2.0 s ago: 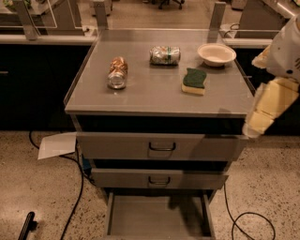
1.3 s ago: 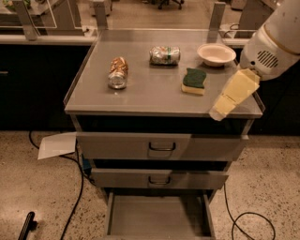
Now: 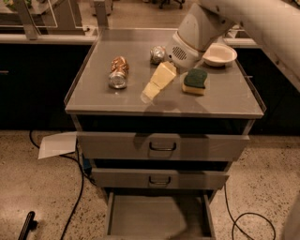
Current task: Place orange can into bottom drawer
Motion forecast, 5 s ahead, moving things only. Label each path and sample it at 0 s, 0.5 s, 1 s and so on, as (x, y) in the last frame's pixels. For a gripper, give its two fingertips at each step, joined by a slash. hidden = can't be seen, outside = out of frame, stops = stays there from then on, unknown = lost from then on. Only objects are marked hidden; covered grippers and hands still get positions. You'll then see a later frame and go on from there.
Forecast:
robot gripper: (145, 99)/(178, 70) (131, 97)/(162, 75) (129, 95)/(165, 75) (126, 88)/(166, 72) (120, 77)/(162, 63) (113, 69)/(156, 57) (105, 68)/(146, 59) (97, 69)/(136, 61) (98, 72)/(129, 66) (102, 73)/(123, 69) (104, 73)/(122, 69)

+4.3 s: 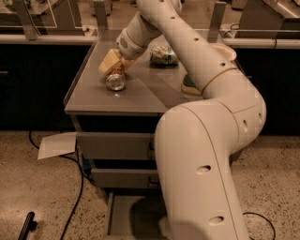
orange can: (116, 74) (116, 74) (117, 75) (126, 74) (135, 74) (149, 80) (163, 87) (167, 103) (168, 108) (166, 127) (163, 156)
robot gripper: (101, 73)/(123, 69) (103, 73)/(123, 69) (105, 73)/(122, 68) (113, 71)/(128, 67) (120, 69)/(134, 65) (134, 75)/(145, 67) (147, 80)/(156, 68) (152, 97)/(160, 85) (152, 101)/(160, 89) (151, 116)/(157, 108) (151, 143)/(157, 142)

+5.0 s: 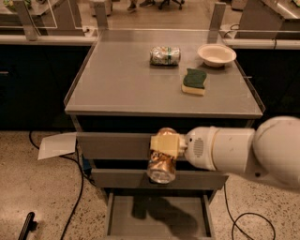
orange can: (163, 156) (165, 168) (165, 170) (172, 189) (174, 208) (173, 215) (172, 214) (171, 209) (169, 208) (171, 210) (170, 212)
robot gripper: (151, 143)/(157, 142) (154, 156)/(159, 157) (155, 157)/(160, 159) (163, 176)/(168, 182) (169, 194)/(175, 203) (167, 203)/(175, 212) (166, 202)/(175, 212) (167, 199)/(175, 210) (166, 198)/(174, 210) (167, 201)/(177, 214) (165, 202)/(175, 216)

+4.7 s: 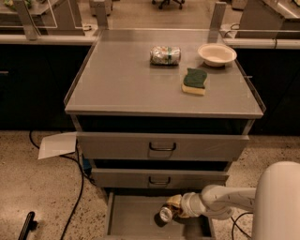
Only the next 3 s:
orange can: (172, 211) (169, 212) (167, 213) (166, 214) (166, 215) (164, 216) (163, 215)
robot gripper: (167, 202)/(177, 215) (164, 203)/(174, 217) (161, 204)/(172, 218) (160, 205)/(171, 220) (160, 206)/(171, 220) (159, 208)/(170, 222) (158, 207)/(169, 220)

